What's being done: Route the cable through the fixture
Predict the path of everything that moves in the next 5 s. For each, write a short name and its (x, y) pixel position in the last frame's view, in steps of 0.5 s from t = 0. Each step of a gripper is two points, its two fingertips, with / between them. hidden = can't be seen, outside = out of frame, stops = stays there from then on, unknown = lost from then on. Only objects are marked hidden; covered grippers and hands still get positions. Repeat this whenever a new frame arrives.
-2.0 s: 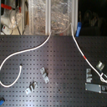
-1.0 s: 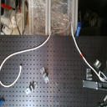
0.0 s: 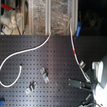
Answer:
white cable with red mark: (47, 53) (46, 53) (45, 52) (45, 52) (45, 51) (45, 51) (45, 51) (45, 51) stops
robot gripper: (93, 89)/(96, 89) (89, 88)/(92, 87) (87, 86)/(89, 85) (86, 84)/(88, 82) (85, 82)/(87, 80) (86, 82)/(89, 80) (87, 81)/(89, 79) (87, 79)/(89, 77) (87, 79)/(89, 77) (89, 76)/(91, 74) (89, 76)/(91, 74)

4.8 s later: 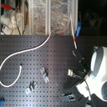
robot gripper: (90, 76)/(91, 74) (89, 76)/(91, 73) (88, 75)/(90, 73) (87, 74)/(89, 72) (86, 73)/(88, 71) (86, 73)/(88, 70) (86, 72)/(88, 70) (86, 72)/(88, 71) (85, 72)/(88, 71) (82, 73)/(85, 72) (81, 74)/(83, 73)

